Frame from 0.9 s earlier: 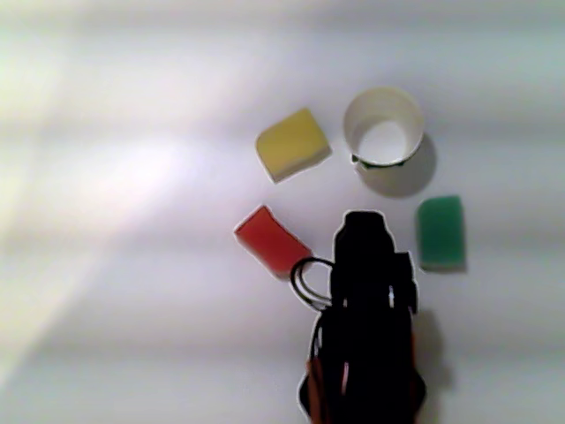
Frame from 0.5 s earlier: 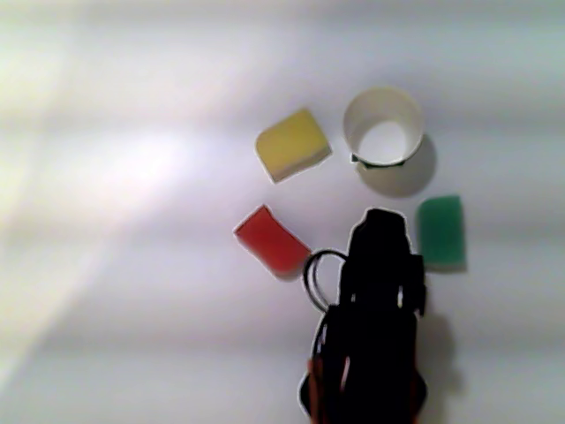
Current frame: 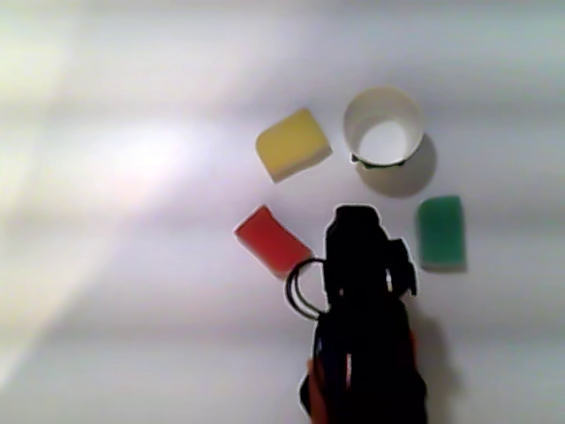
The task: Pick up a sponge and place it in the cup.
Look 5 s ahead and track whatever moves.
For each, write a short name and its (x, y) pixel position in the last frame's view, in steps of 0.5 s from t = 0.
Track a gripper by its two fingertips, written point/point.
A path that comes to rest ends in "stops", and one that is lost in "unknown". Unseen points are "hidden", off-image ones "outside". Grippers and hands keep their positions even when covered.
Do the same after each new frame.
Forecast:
red sponge: (274, 242) (274, 242) (274, 242) (274, 242) hidden hidden hidden hidden (325, 176) (357, 135) (388, 94)
black robot gripper: (355, 252)/(355, 242) (318, 242)/(316, 231) (285, 234)/(296, 220) (264, 243)/(290, 217) (257, 257)/(289, 224) (258, 261)/(286, 234) (265, 256)/(288, 235) (279, 240)/(302, 220) (313, 187)/(335, 168) (344, 147)/(366, 127) (375, 106)/(396, 86)

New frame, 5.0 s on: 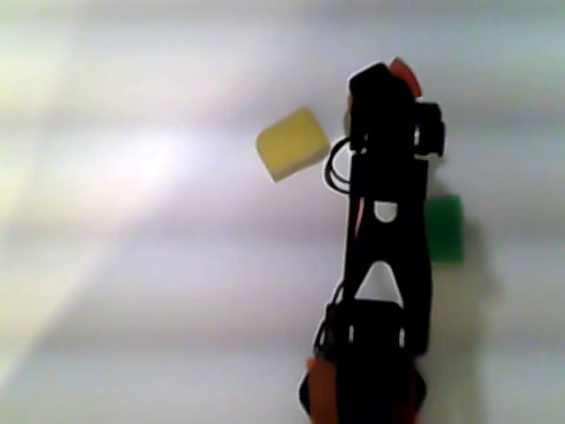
red sponge: (388, 94) hidden hidden hidden hidden (377, 139) stops
black robot gripper: (375, 106)/(396, 86) (369, 108)/(402, 83) (358, 75)/(373, 67) (356, 92)/(367, 86) (354, 109)/(362, 105) (351, 127)/(356, 125) (343, 154)/(349, 152) (335, 181)/(342, 178) (358, 228)/(362, 221) (366, 256)/(369, 247) (359, 257)/(361, 248)

